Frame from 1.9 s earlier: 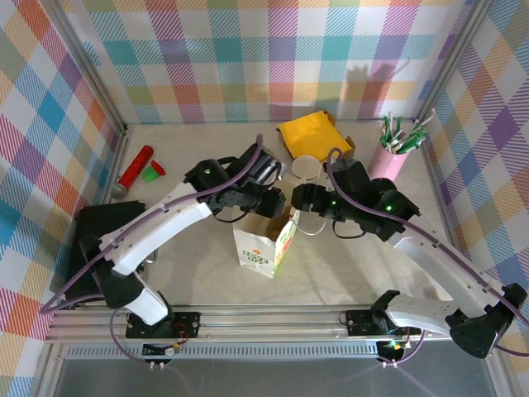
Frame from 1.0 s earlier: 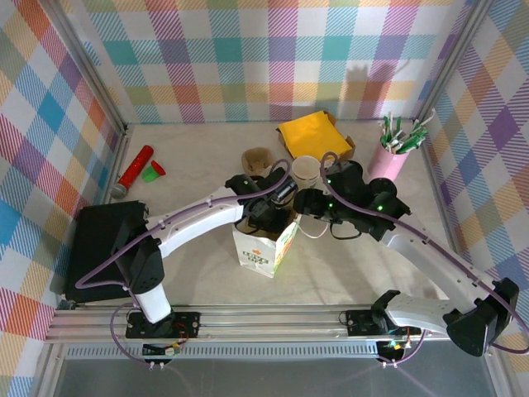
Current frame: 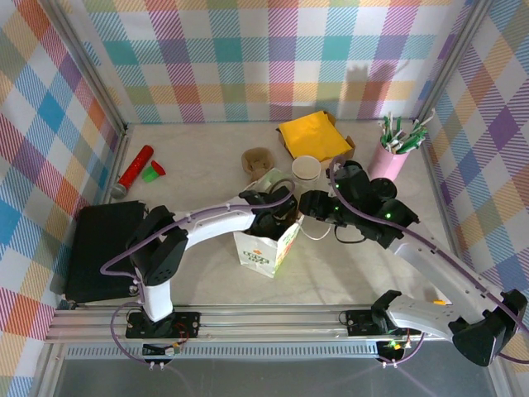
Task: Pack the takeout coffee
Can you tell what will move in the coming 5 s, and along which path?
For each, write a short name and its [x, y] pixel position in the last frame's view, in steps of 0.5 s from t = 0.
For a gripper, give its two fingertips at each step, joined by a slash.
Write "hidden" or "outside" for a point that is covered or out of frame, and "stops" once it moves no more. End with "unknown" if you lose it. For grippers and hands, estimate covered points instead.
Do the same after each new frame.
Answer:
white paper bag: [269, 223] [269, 221] [269, 221] [269, 221] [267, 223] [267, 226] [268, 229] [273, 231] [286, 234] stops
brown pulp cup carrier: hidden hidden hidden hidden hidden hidden hidden [276, 231] [284, 234] [286, 232] [287, 238]
robot's left gripper: [274, 244]/[274, 244] [273, 250]/[273, 250] [274, 252]/[274, 252] [278, 246]/[278, 246] [274, 245]/[274, 245] [280, 231]/[281, 231] [277, 218]/[278, 218] [273, 214]/[273, 214] [239, 197]/[239, 197] [230, 197]/[230, 197] [260, 208]/[261, 208]
robot's right gripper: [301, 203]/[314, 206] [300, 202]/[314, 205] [299, 201]/[315, 205] [298, 202]/[315, 206] [296, 197]/[311, 201] [297, 199]/[314, 204] [294, 196]/[309, 200] [296, 196]/[302, 198] [301, 192]/[303, 192] [309, 201]/[310, 201] [308, 201]/[309, 202]

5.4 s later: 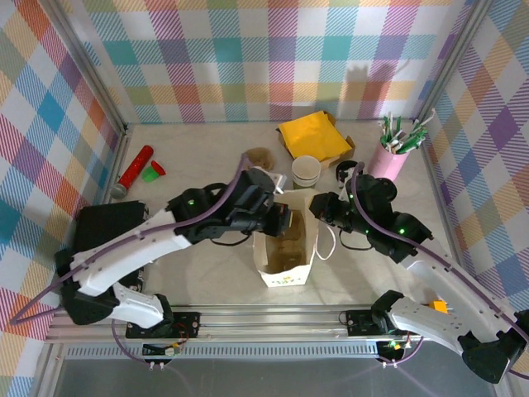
robot's left gripper: [288, 218]/[289, 218] [297, 233]/[297, 233] [295, 242]/[295, 242] [297, 248]/[297, 248] [293, 255]/[293, 255] [294, 257]/[294, 257] [297, 258]/[297, 258] [299, 257]/[299, 257] [296, 255]/[296, 255] [303, 245]/[303, 245] [311, 233]/[311, 233]
robot's right gripper: [310, 203]/[311, 203] [312, 203]/[314, 204] [314, 208]/[315, 209] [317, 209]/[318, 210] [318, 208]/[319, 208] [321, 208]/[322, 208] [322, 208]/[323, 209] [321, 207]/[322, 207] stops

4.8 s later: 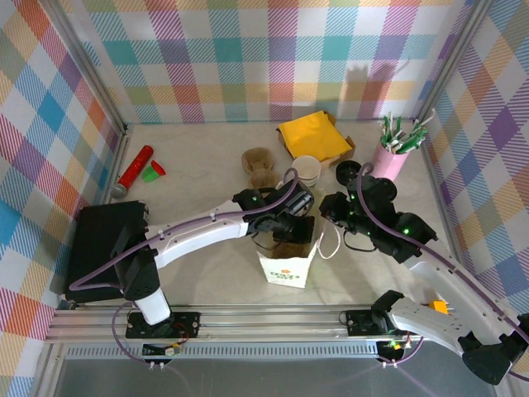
white paper bag: [291, 236] [293, 233] [292, 235] [290, 238] [284, 241] [279, 238] [282, 223] [285, 217] stops
brown pulp cup carrier: [291, 241] [294, 239] [289, 236] [285, 235] [282, 242] [279, 245] [281, 232] [282, 225] stops
robot's left gripper: [308, 238]/[308, 238] [307, 213]/[307, 213] [253, 180]/[253, 180] [238, 190]/[239, 190] [237, 190]/[237, 190] [238, 195]/[238, 195] [236, 195]/[236, 195] [233, 196]/[233, 196] [223, 196]/[223, 196] [184, 197]/[207, 194] [164, 202]/[198, 197]
robot's right gripper: [322, 203]/[323, 204] [323, 203]/[324, 203] [317, 194]/[318, 195] [310, 201]/[310, 201] [303, 200]/[303, 200] [298, 200]/[299, 200] [305, 184]/[306, 185] [299, 170]/[314, 177] [336, 159]/[367, 168] [371, 178]/[401, 193] [368, 186]/[397, 199]

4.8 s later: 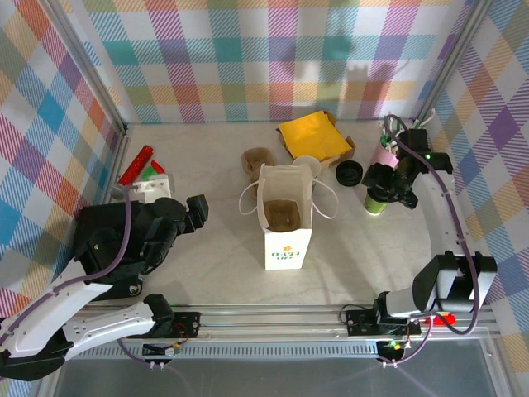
green coffee cup with black lid: [379, 198] [379, 198] [379, 198] [379, 198] [379, 198] [379, 198] [376, 199] [363, 206] [352, 200] [346, 177] [318, 173]
robot's left gripper: [166, 201]/[197, 197] [165, 202]/[200, 199] [169, 201]/[203, 199] [172, 201]/[206, 199] [172, 201]/[207, 199] [173, 201]/[207, 199] [175, 201]/[209, 199] [183, 203]/[215, 202] [202, 215]/[229, 217] [222, 234]/[244, 239] [236, 240]/[257, 245]
robot's right gripper: [370, 184]/[399, 199] [370, 187]/[398, 197] [372, 185]/[396, 193] [373, 185]/[395, 191] [373, 186]/[395, 191] [373, 187]/[396, 192] [369, 188]/[390, 191] [354, 195]/[376, 197] [347, 193]/[371, 194] [342, 168]/[368, 170] [316, 165]/[342, 165]

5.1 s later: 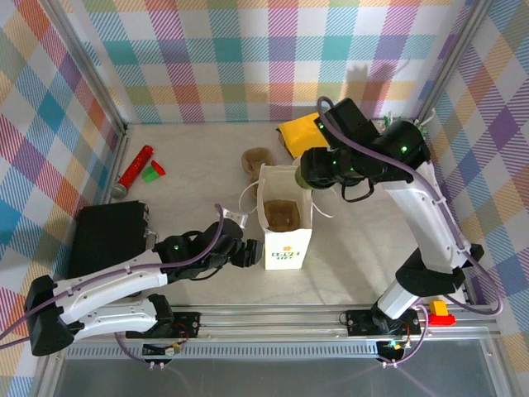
green coffee cup with black lid: [312, 174] [291, 192] [293, 206] [294, 217] hidden hidden hidden hidden hidden hidden hidden
robot's left gripper: [238, 240]/[259, 246] [247, 242]/[267, 248] [256, 242]/[276, 249] [251, 236]/[271, 243] [244, 235]/[265, 243] [239, 232]/[260, 240] stops
robot's right gripper: [310, 167]/[335, 167] [288, 185]/[313, 182] [287, 204]/[311, 200] [286, 214]/[309, 209] [288, 219]/[311, 214] [284, 218]/[306, 214] [285, 220]/[307, 216] [285, 225]/[306, 221] stops

